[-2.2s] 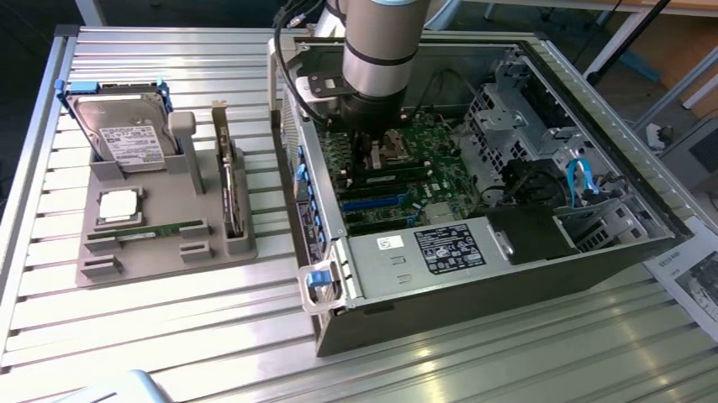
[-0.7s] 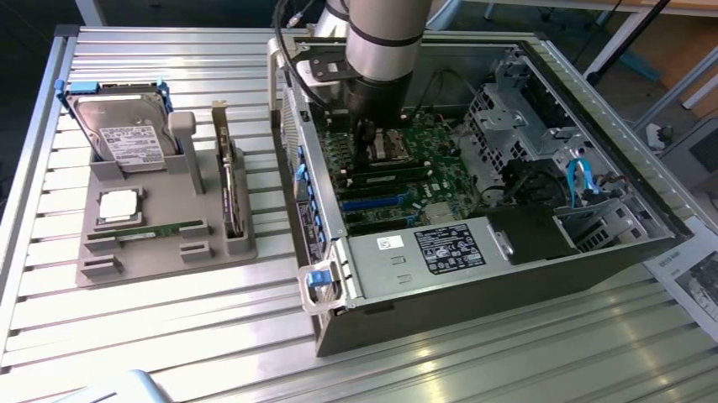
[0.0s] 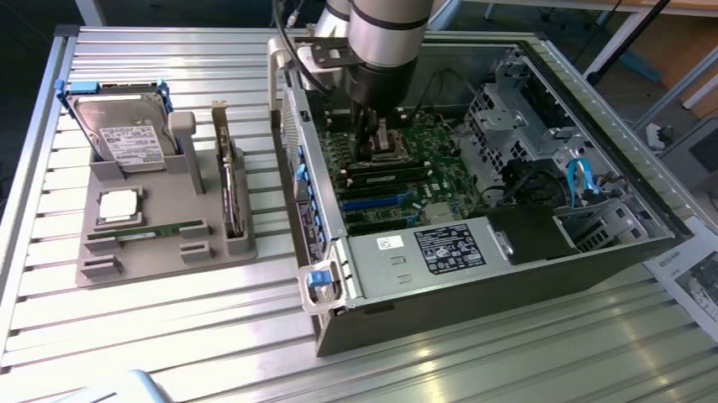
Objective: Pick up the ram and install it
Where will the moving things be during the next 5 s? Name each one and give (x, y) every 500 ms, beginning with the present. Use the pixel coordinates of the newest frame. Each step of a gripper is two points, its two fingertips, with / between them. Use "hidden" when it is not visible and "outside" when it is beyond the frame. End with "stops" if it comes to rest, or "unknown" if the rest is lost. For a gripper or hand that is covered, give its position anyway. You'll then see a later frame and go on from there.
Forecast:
gripper: (347, 205)/(347, 205) (347, 200)/(347, 200) (347, 195)/(347, 196) (348, 189)/(348, 189) (348, 188)/(348, 189) (352, 189)/(352, 189) (363, 190)/(363, 190) (377, 191)/(377, 191) (389, 193)/(389, 193) (396, 193)/(396, 194) (398, 194)/(398, 194)

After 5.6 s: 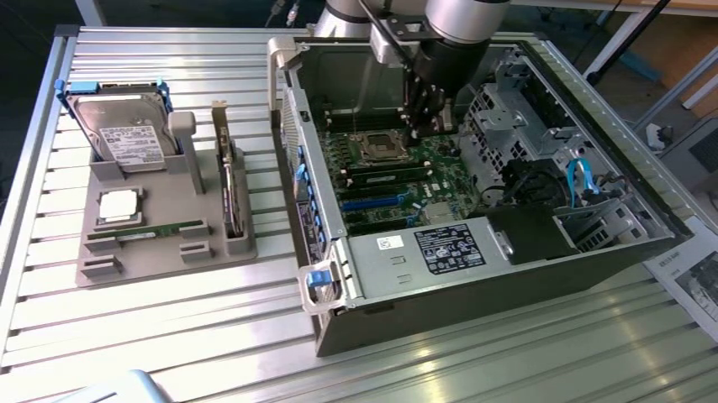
gripper: (396, 194)/(396, 194) (395, 194)/(395, 194) (395, 192)/(395, 192) (396, 187)/(396, 187) (396, 182)/(396, 182) (396, 177)/(396, 177) stops

